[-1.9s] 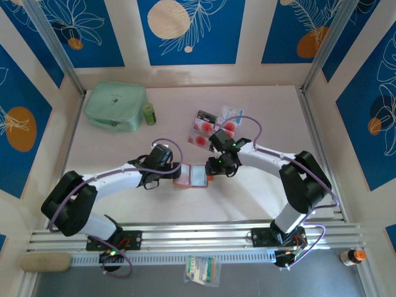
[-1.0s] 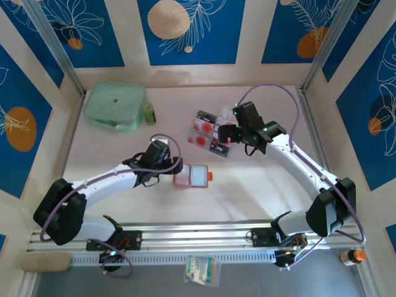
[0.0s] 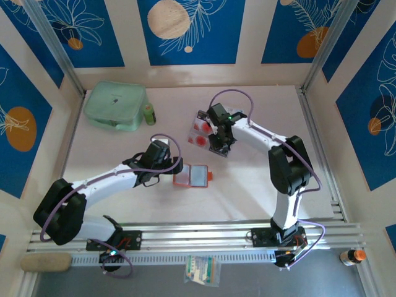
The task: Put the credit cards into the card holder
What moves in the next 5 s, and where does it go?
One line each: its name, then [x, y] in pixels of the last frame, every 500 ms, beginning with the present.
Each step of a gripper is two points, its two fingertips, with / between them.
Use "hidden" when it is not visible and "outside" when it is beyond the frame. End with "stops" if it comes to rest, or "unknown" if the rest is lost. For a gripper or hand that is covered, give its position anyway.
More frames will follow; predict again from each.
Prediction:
black credit card: [219, 148] [219, 148] [218, 149] [217, 150] [216, 149] [215, 148] [211, 147] [202, 157] [200, 160] [197, 165] [195, 167]
robot's left gripper: [160, 162]/[178, 162] [160, 162]/[178, 162] [160, 162]/[178, 162] [160, 162]/[178, 162] [160, 162]/[178, 162] [160, 162]/[178, 162] [159, 162]/[178, 163] [160, 164]/[179, 167] [162, 165]/[181, 170] [160, 166]/[179, 171] [157, 170]/[175, 175]
robot's right gripper: [217, 146]/[225, 142] [218, 146]/[224, 142] [218, 147]/[222, 144] [219, 147]/[221, 145] [219, 146]/[219, 146] [219, 147]/[219, 147] [212, 141]/[212, 141] [208, 155]/[208, 155] [206, 160]/[206, 160] [202, 164]/[202, 164] [200, 165]/[200, 165]

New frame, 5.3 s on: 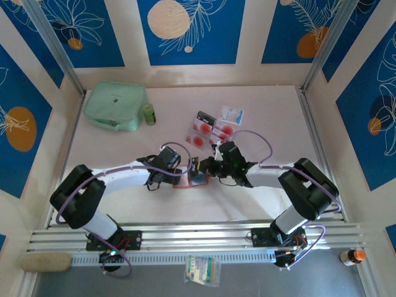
black credit card: [194, 168] [192, 169] [191, 170] [191, 174] [191, 175] [190, 175] [187, 176] [184, 176] stops
robot's left gripper: [157, 170]/[175, 175] [156, 171]/[175, 176] [156, 171]/[175, 176] [156, 171]/[175, 176] [156, 171]/[175, 176] [157, 171]/[175, 176] [157, 171]/[175, 176] [155, 169]/[175, 172] [150, 173]/[170, 175] stops
robot's right gripper: [199, 167]/[199, 167] [198, 167]/[198, 167] [196, 168]/[196, 168] [197, 173]/[197, 173] [198, 175]/[198, 175] [197, 175]/[197, 175] [192, 175]/[192, 175] [189, 172]/[193, 173] [190, 172]/[192, 172] [187, 175]/[187, 175] [185, 174]/[186, 174]

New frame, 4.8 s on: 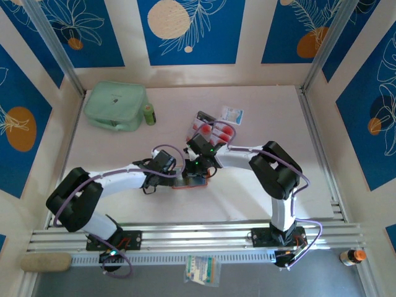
robot's left gripper: [150, 174]/[169, 177] [148, 171]/[167, 172] [147, 174]/[167, 176] [148, 174]/[168, 175] [148, 174]/[168, 175] [146, 169]/[167, 169] [149, 162]/[171, 162] [162, 166]/[183, 168] [164, 170]/[185, 172] [166, 171]/[187, 173] [166, 173]/[185, 175]
robot's right gripper: [184, 176]/[185, 176] [187, 169]/[188, 169] [188, 174]/[189, 174] [187, 176]/[187, 176] [186, 176]/[186, 176] [185, 172]/[186, 172] [196, 160]/[199, 160] [200, 163]/[201, 163] [200, 168]/[201, 168] [196, 171]/[196, 171] [196, 171]/[196, 171]

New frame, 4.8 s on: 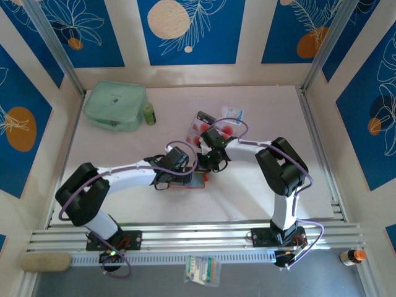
robot's left gripper: [166, 171]/[187, 174] [166, 174]/[185, 176] [166, 174]/[185, 176] [166, 174]/[185, 176] [159, 166]/[180, 168] [149, 163]/[170, 163] [148, 168]/[169, 168] [152, 173]/[172, 174] stops
robot's right gripper: [196, 171]/[196, 171] [197, 170]/[199, 171] [196, 172]/[200, 172] [195, 171]/[198, 172] [187, 166]/[194, 168] [174, 163]/[182, 165] [172, 163]/[180, 165] [172, 164]/[180, 167] [183, 159]/[191, 161] [203, 177]/[211, 177] [210, 176]/[210, 176]

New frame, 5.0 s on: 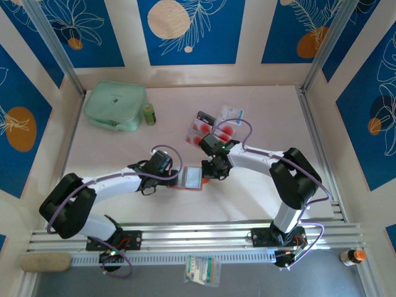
white card with red circles: [220, 136] hidden hidden hidden hidden hidden hidden [207, 134] [202, 144] [195, 160] [190, 169]
robot's right gripper: [210, 176]/[210, 176] [209, 175]/[215, 174] [213, 141]/[221, 140] [215, 137]/[222, 135] [218, 140]/[223, 137] [218, 140]/[221, 138] [217, 138]/[217, 138] [209, 130]/[209, 130] [207, 156]/[207, 156] [196, 167]/[196, 167] [195, 166]/[195, 166]

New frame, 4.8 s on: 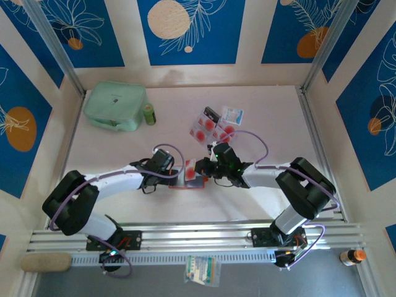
white card with red circles: [191, 170] [190, 169] [189, 169] [189, 169] [189, 169] [188, 170] [187, 172] [187, 175] [186, 176] stops
robot's right gripper: [195, 167]/[195, 167] [195, 166]/[195, 166] [194, 167]/[194, 167] [194, 167]/[194, 167] [194, 166]/[194, 166] [193, 167]/[193, 167] [191, 168]/[191, 168] [192, 173]/[192, 173] [192, 175]/[192, 175] [191, 175]/[191, 175] [188, 175]/[189, 175]

